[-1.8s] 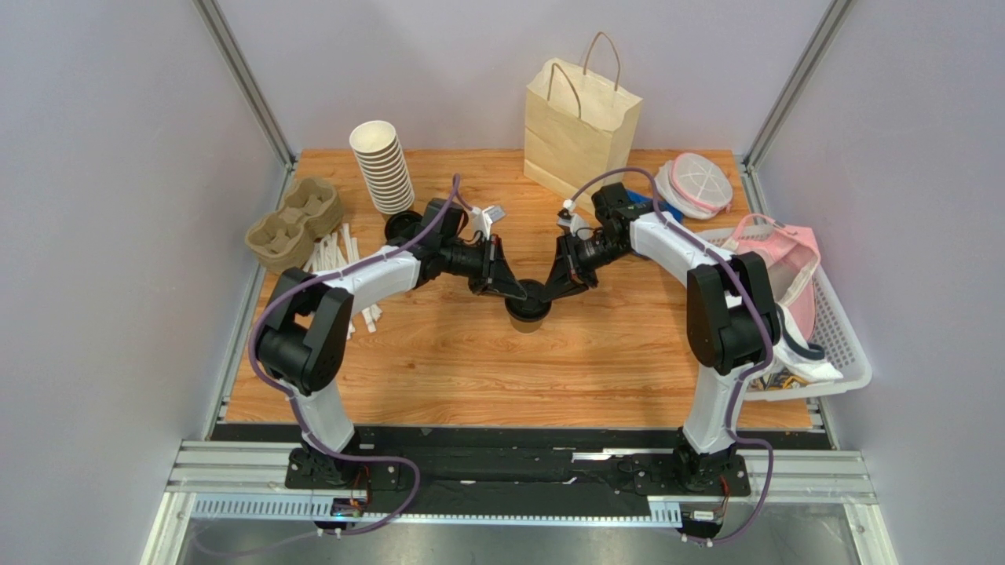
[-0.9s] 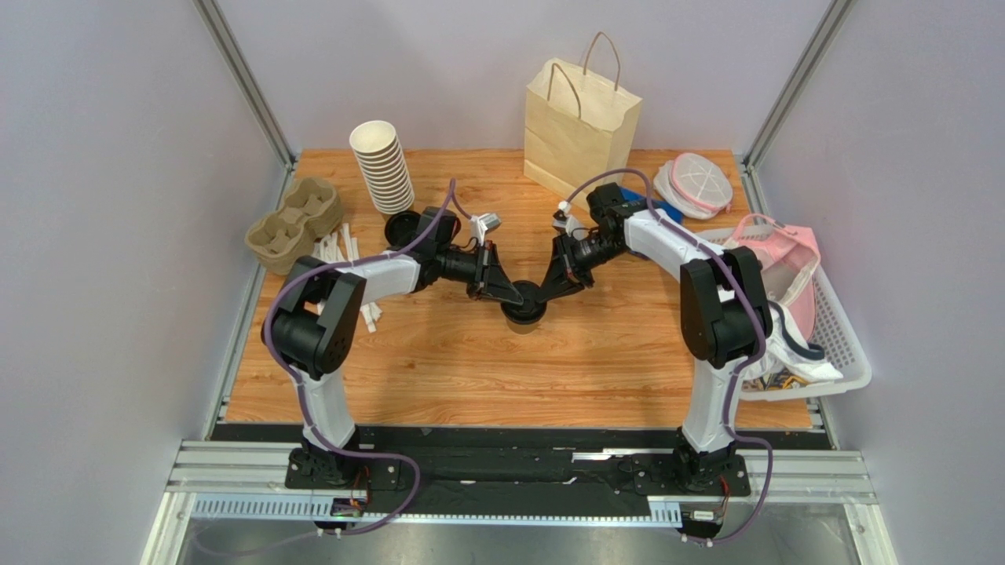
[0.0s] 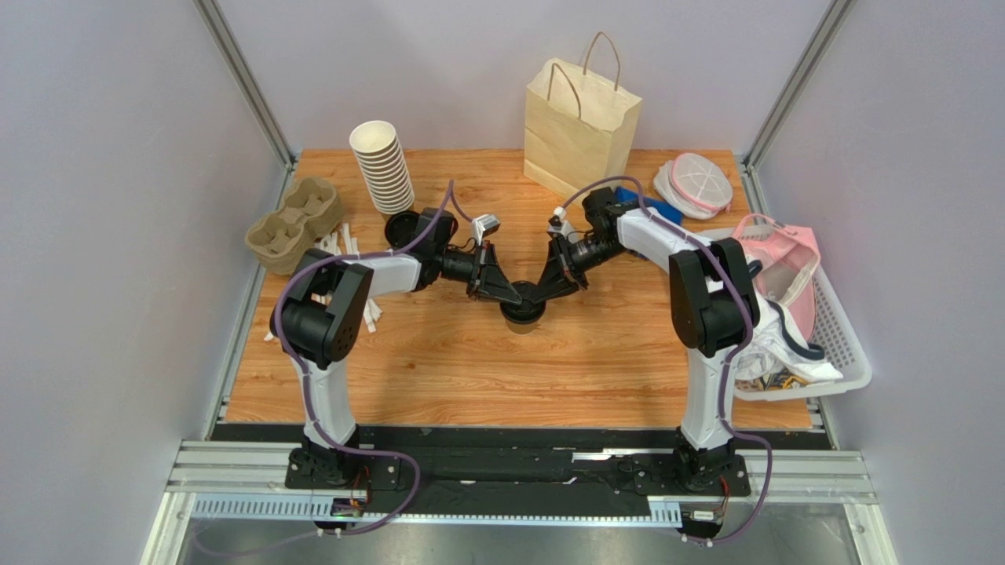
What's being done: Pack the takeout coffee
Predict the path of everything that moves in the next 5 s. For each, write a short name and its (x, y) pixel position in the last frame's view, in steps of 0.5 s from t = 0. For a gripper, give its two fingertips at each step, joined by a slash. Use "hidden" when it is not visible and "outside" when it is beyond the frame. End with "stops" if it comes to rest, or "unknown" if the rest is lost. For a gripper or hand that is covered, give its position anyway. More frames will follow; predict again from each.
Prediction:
robot's right gripper: (533, 301)/(533, 302) (532, 300)/(532, 301) (528, 299)/(529, 299) (521, 289)/(521, 289) (513, 292)/(513, 292) stops

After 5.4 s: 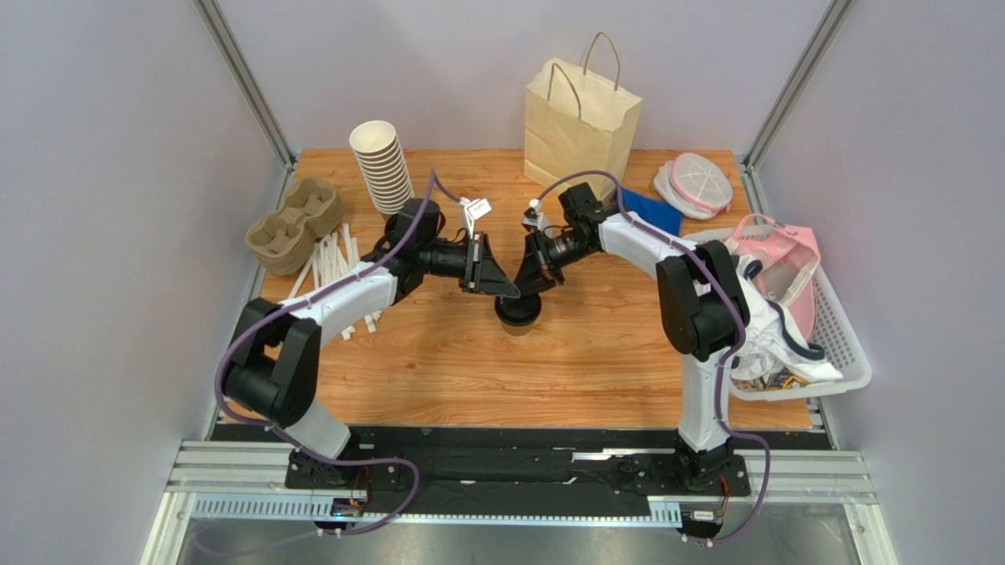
robot's left gripper: (518, 293)/(518, 293) (486, 329)/(486, 329) (498, 298)/(498, 298) (498, 285)/(498, 285) (476, 309)/(476, 309) (496, 304)/(496, 304) (507, 281)/(507, 281) (518, 277)/(518, 277) (521, 298)/(521, 298) stops
robot's right gripper: (510, 295)/(510, 295) (533, 269)/(534, 269) (556, 272)/(557, 273) (562, 288)/(563, 288) (541, 310)/(542, 310) (539, 321)/(540, 321) (547, 303)/(548, 303) (538, 291)/(538, 291) stops

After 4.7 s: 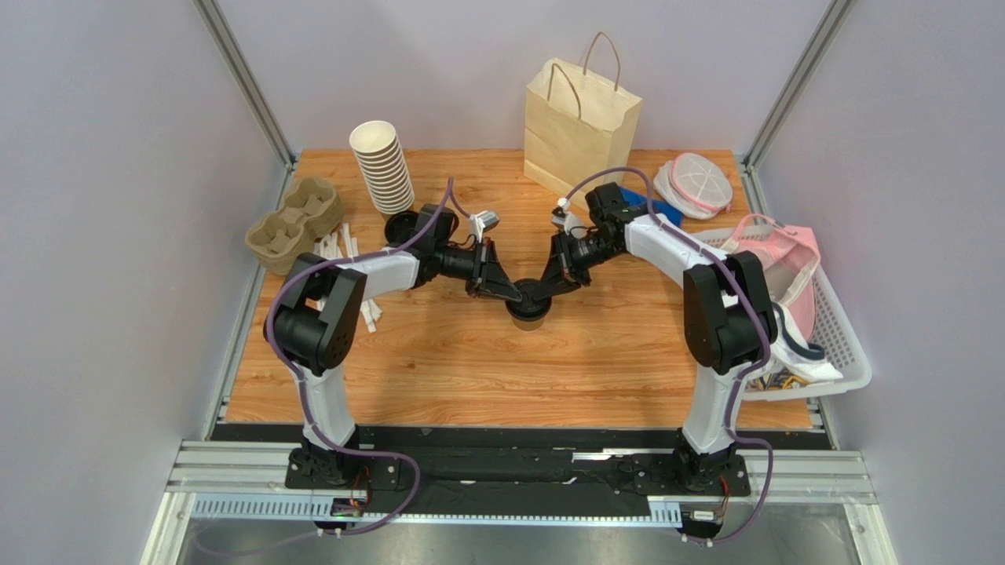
robot's left gripper: (519, 299)/(519, 299) (519, 297)/(519, 297) (485, 273)/(487, 273) (494, 297)/(500, 298) (499, 297)/(505, 298) (504, 297)/(508, 297) (507, 297)/(507, 297) (507, 293)/(507, 293) (504, 285)/(504, 285) (510, 294)/(510, 294) (509, 292)/(510, 292)

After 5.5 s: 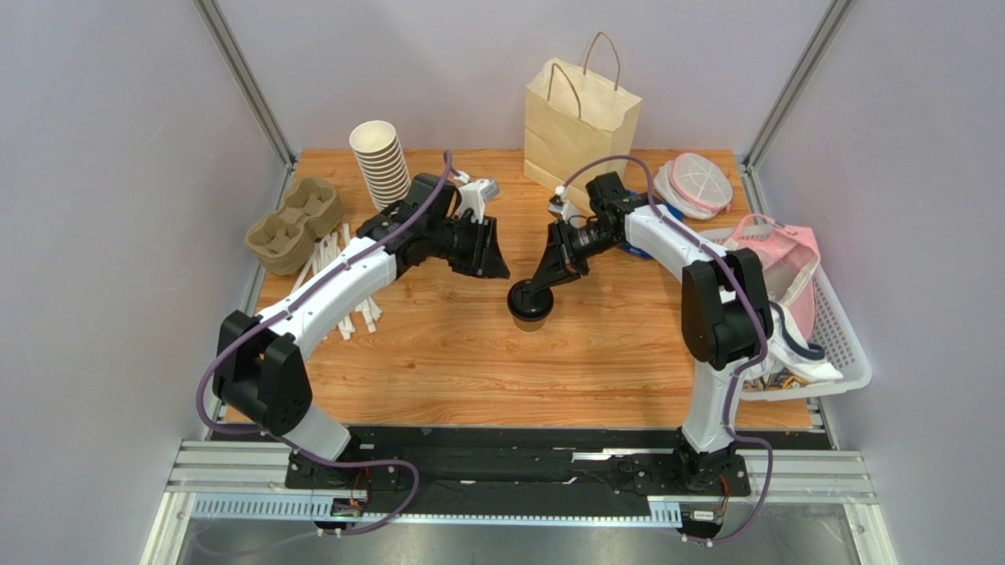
coffee cup with black lid: (531, 304) (531, 304) (528, 304) (508, 289) (509, 281) (509, 279) (510, 279) (510, 279) (510, 279) (505, 278) (489, 273)
robot's left gripper: (501, 272)/(509, 274) (497, 277)/(508, 281) (469, 265)/(490, 266) (436, 251)/(458, 249) (444, 258)/(463, 253) (482, 258)/(488, 257) (502, 269)/(503, 269) (504, 270)/(506, 269) (495, 224)/(507, 223) (427, 204)/(443, 204) (390, 207)/(409, 203)
robot's right gripper: (531, 285)/(534, 286) (547, 289)/(562, 290) (536, 313)/(556, 309) (508, 303)/(527, 298) (520, 284)/(535, 288) (527, 272)/(533, 275) (511, 271)/(512, 271) (510, 275)/(512, 277) (519, 255)/(538, 252) (523, 297)/(542, 277) (488, 284)/(505, 262)

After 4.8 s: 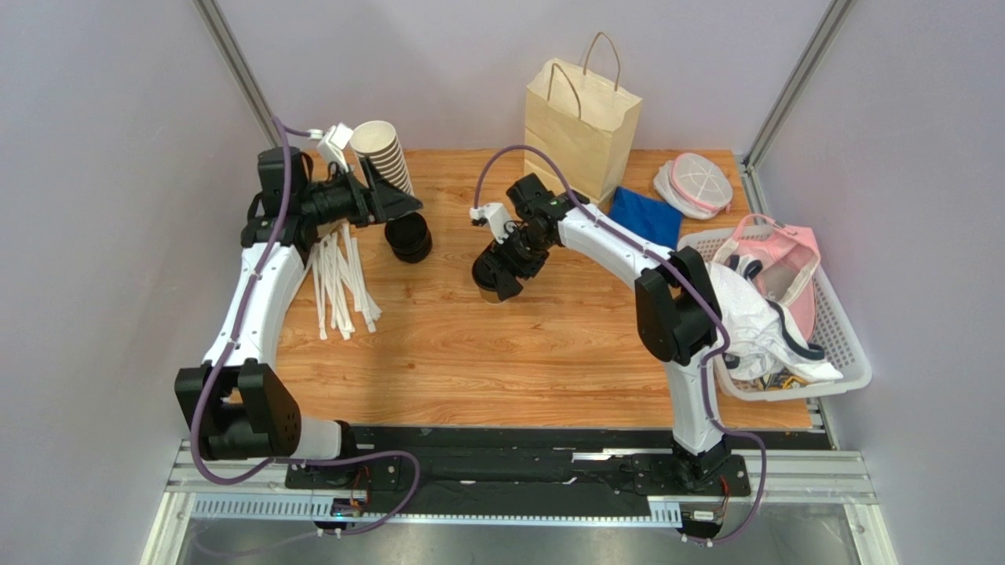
coffee cup with black lid: (495, 276) (480, 266) stops
cardboard cup carrier: (292, 221) (292, 221) (292, 221) (293, 222) (294, 223) (294, 222) (288, 213) (279, 201) (273, 199) (360, 287) (405, 336)
robot's left gripper: (403, 207)/(421, 203) (341, 196)/(372, 192) (297, 187)/(312, 191) (297, 202)/(304, 206) (310, 214)/(317, 217) (316, 210)/(316, 210) (306, 201)/(306, 201) (292, 182)/(292, 182) (285, 179)/(285, 179) (398, 303)/(398, 303) (426, 338)/(426, 338)
robot's right gripper: (502, 297)/(519, 276) (479, 277)/(499, 254) (492, 268)/(513, 244) (507, 281)/(528, 262) (505, 281)/(527, 264) (504, 280)/(527, 265) (503, 280)/(526, 265) (501, 279)/(524, 264) (515, 265)/(539, 251) (549, 262)/(578, 248) (541, 275)/(568, 264)

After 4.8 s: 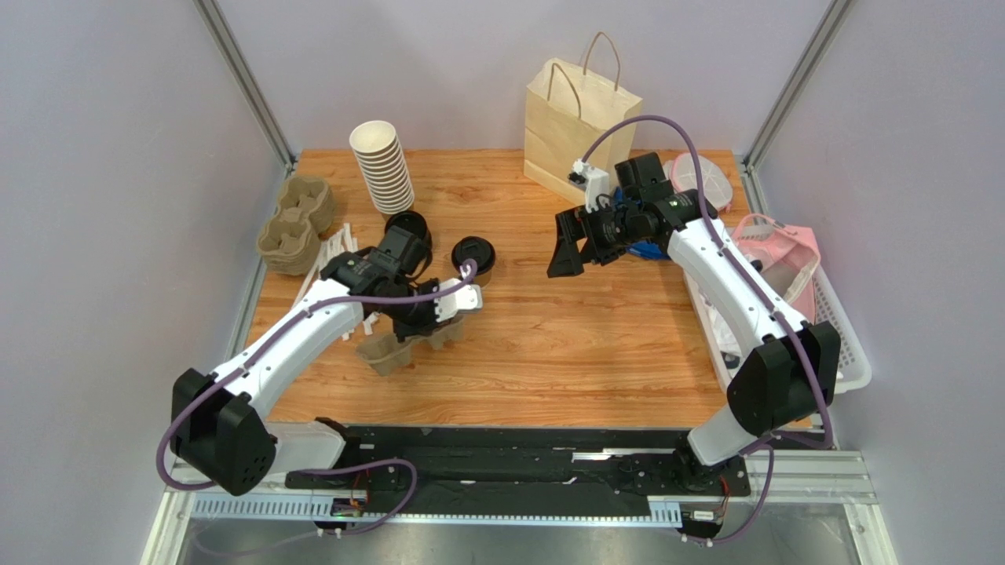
paper bag with handles: (581, 135) (581, 135) (581, 135) (581, 135) (581, 135) (581, 135) (581, 135) (581, 135) (582, 130) (575, 144) (576, 273)
robot's left gripper: (430, 334)/(430, 334) (420, 341)/(420, 342) (401, 269)/(419, 302) (390, 261)/(413, 288) (389, 261)/(414, 287) (395, 260)/(420, 286) (392, 262)/(417, 289) (385, 266)/(412, 294) (379, 257)/(408, 285) (360, 246)/(397, 274) (353, 263)/(391, 285)
robot's right gripper: (549, 273)/(578, 261) (515, 294)/(539, 283) (486, 280)/(510, 266) (469, 282)/(491, 263) (461, 268)/(484, 248) (560, 149)/(598, 125) (568, 148)/(603, 122) (577, 139)/(595, 123) (584, 124)/(584, 124) (603, 169)/(603, 169) (590, 274)/(590, 274)

